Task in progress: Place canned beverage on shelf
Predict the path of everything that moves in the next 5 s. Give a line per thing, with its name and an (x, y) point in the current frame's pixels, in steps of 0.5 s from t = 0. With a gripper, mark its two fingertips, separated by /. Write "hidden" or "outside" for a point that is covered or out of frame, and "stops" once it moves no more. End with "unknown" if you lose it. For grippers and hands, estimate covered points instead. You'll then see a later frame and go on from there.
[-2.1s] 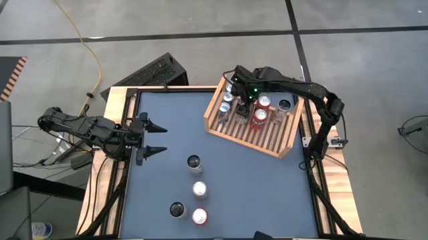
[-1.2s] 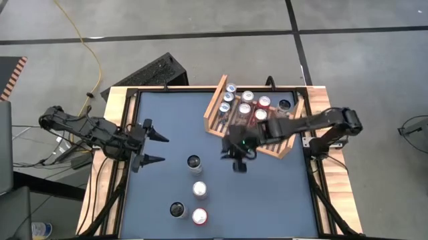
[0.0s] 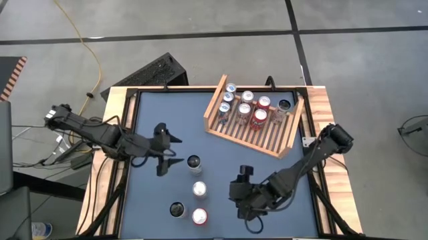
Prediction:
robot's left gripper: (183, 143)/(184, 160) (191, 152)/(189, 169) (198, 154)/(195, 170) (196, 154)/(193, 170) (198, 155)/(194, 171) (199, 156)/(195, 171) (200, 156)/(197, 170) stops
robot's right gripper: (231, 198)/(232, 184) (231, 197)/(232, 184) (232, 199)/(233, 185) (232, 199)/(233, 185) (232, 199)/(233, 185) (231, 200)/(231, 186) (229, 198)/(230, 185) (213, 168)/(213, 154) (206, 167)/(203, 154) (200, 172)/(197, 154) (195, 167)/(193, 149)

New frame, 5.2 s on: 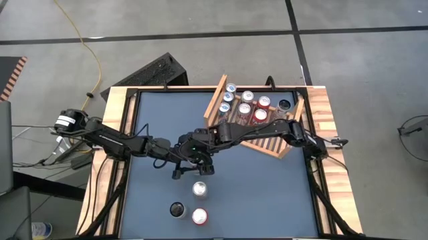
silver can with black top: (196, 163) (196, 163) (196, 163) (196, 163) (196, 163) (196, 163) (196, 163) hidden hidden (269, 130) (273, 127)
robot's left gripper: (200, 153)/(198, 169) (200, 153)/(198, 169) (200, 153)/(198, 169) (200, 153)/(198, 169) (200, 154)/(198, 169) (200, 154)/(198, 169) (199, 155)/(196, 170) (194, 151)/(192, 166) (192, 150)/(190, 165) stops
robot's right gripper: (197, 167)/(195, 149) (195, 168)/(194, 150) (195, 167)/(194, 152) (193, 167)/(193, 152) (194, 167)/(194, 152) (196, 165)/(195, 154) (197, 163)/(195, 156) (208, 160)/(207, 152) (241, 145)/(242, 137) (268, 128)/(272, 122) (279, 124)/(283, 118)

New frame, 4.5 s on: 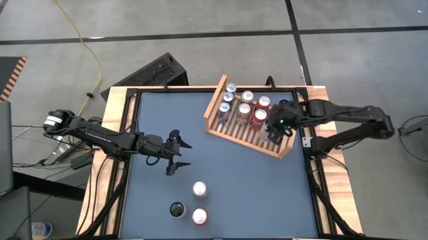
silver can with black top: (269, 130) (273, 127) (276, 125) (275, 124) (275, 124) (276, 123) (276, 123) (277, 123) (278, 123) (276, 127) hidden
robot's right gripper: (268, 128)/(272, 122) (279, 124)/(283, 118) (279, 122)/(281, 115) (278, 121)/(280, 115) (279, 120)/(282, 114) (280, 119)/(282, 113) (280, 120)/(284, 112) (282, 121)/(287, 112) (279, 116)/(284, 106) (274, 129)/(275, 126) (274, 127)/(274, 127)

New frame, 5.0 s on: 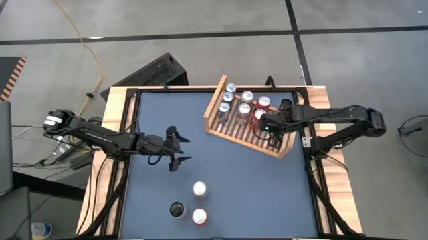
robot's left gripper: (191, 142)/(192, 157) (190, 142)/(192, 157) (190, 142)/(192, 157) (191, 142)/(192, 157) (191, 142)/(192, 157) (184, 164)/(179, 179) (170, 178)/(164, 198) (179, 195)/(177, 214) (174, 198)/(175, 217) stops
robot's right gripper: (274, 127)/(274, 127) (276, 124)/(276, 124) (272, 125)/(272, 125) (277, 129)/(277, 129) (276, 129)/(276, 129) (260, 148)/(260, 146) (255, 175)/(256, 162) (250, 184)/(251, 172) (247, 189)/(248, 178) (244, 193)/(244, 181) (242, 194)/(243, 182)

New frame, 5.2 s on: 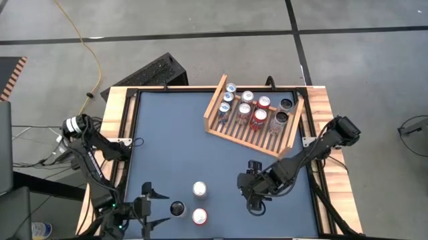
silver can with black top: (179, 209) (179, 209) (179, 209) (179, 209) (179, 209) (177, 206) (175, 202) (175, 195) (184, 171) (196, 164) (206, 164)
robot's left gripper: (171, 200)/(171, 220) (171, 198)/(171, 216) (176, 201)/(175, 219) (177, 199)/(177, 217) (182, 202)/(181, 219) (184, 199)/(182, 215) (184, 199)/(183, 212) (178, 192)/(177, 205) (189, 169)/(185, 182) (201, 159)/(193, 170) (212, 160)/(204, 170)
robot's right gripper: (243, 194)/(243, 182) (242, 195)/(243, 183) (241, 195)/(242, 183) (241, 195)/(242, 183) (241, 193)/(242, 182) (240, 193)/(241, 181) (240, 192)/(241, 181) (234, 194)/(234, 183) (239, 194)/(239, 184) (239, 193)/(239, 182) (242, 181)/(241, 170)

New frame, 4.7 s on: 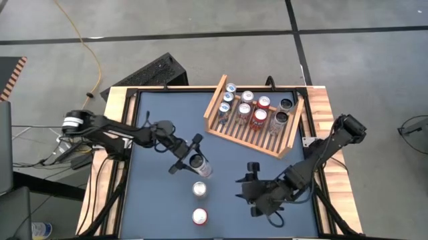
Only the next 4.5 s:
silver can with black top: (278, 123) (278, 123) (278, 123) (278, 123) (278, 123) (278, 123) (278, 123) (278, 123) (278, 123) (270, 131)
silver can with black top: (201, 165) (209, 163) (217, 161) (221, 161) (224, 158) stops
silver can with black top: (283, 110) (283, 110) (283, 110) (283, 110) (283, 110) (283, 110) (283, 110) (283, 110) (283, 110) (277, 119)
robot's left gripper: (207, 162)/(199, 172) (216, 160)/(208, 169) (224, 154)/(217, 165) (227, 155)/(219, 167) (225, 150)/(218, 162) (221, 142)/(217, 154) (217, 152)/(216, 154) (221, 154)/(221, 154) (224, 145)/(224, 145) (216, 132)/(216, 132)
robot's right gripper: (237, 194)/(236, 183) (251, 167)/(251, 157) (254, 165)/(253, 156) (252, 170)/(252, 159) stops

